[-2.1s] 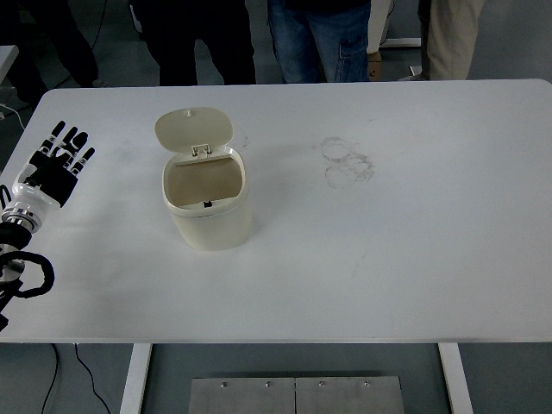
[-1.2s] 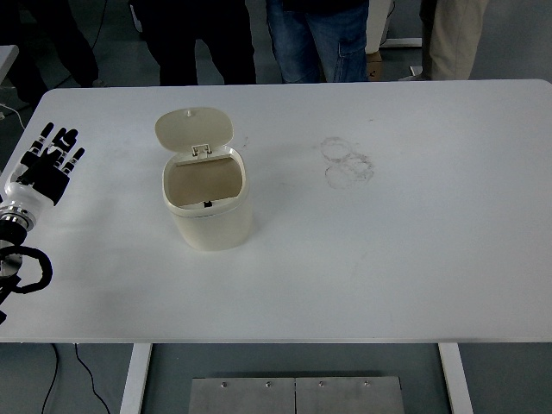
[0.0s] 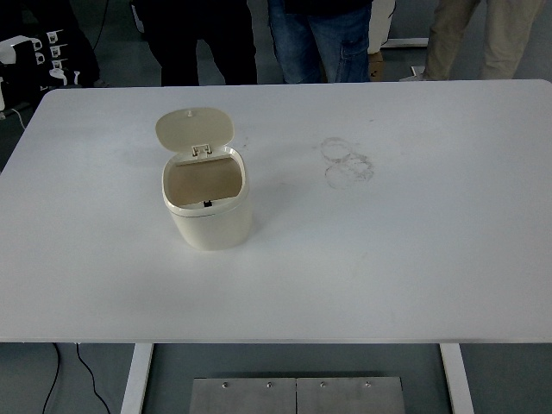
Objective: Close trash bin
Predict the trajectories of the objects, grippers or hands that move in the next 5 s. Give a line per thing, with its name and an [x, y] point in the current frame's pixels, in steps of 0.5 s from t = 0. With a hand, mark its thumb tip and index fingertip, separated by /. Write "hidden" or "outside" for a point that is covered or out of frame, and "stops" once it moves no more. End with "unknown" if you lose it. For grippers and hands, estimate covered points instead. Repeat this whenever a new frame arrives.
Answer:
cream trash bin lid: [194, 130] [194, 130] [194, 130] [194, 130] [194, 130] [194, 130] [194, 133] [196, 142] [198, 156] [202, 173] [203, 179]
left robot hand: [91, 84]/[79, 34] [122, 95]/[117, 44] [142, 113]/[145, 54] [157, 139]/[168, 81] [174, 139]/[190, 82] [186, 145]/[205, 89] [195, 162]/[216, 107] [201, 174]/[224, 119] [200, 186]/[223, 132] [199, 204]/[224, 151] [202, 212]/[229, 159]

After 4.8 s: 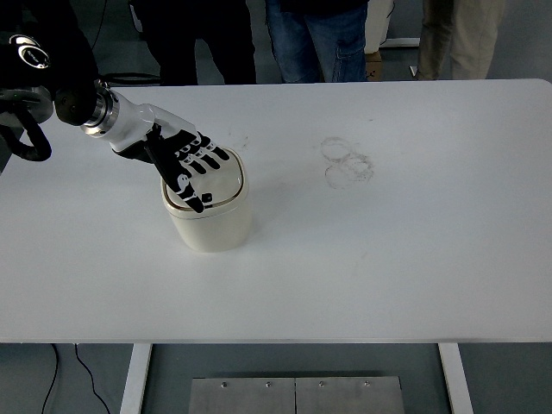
left robot hand: [202, 211]/[229, 159] [202, 213]/[229, 160] [203, 214]/[229, 161] [202, 215]/[228, 163] [201, 208]/[227, 155] [204, 210]/[231, 157] [206, 217]/[234, 164] [204, 203]/[230, 150] [192, 164]/[212, 110] [144, 87]/[134, 38] [92, 73]/[64, 27]

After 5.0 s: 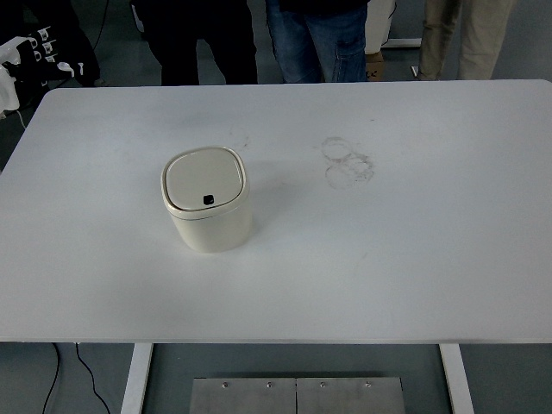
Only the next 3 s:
left robot hand: [93, 72]/[66, 26] [65, 76]/[36, 59] [55, 99]/[30, 90] [47, 115]/[23, 112] [45, 122]/[21, 121] [57, 128]/[34, 127] [61, 129]/[39, 129]

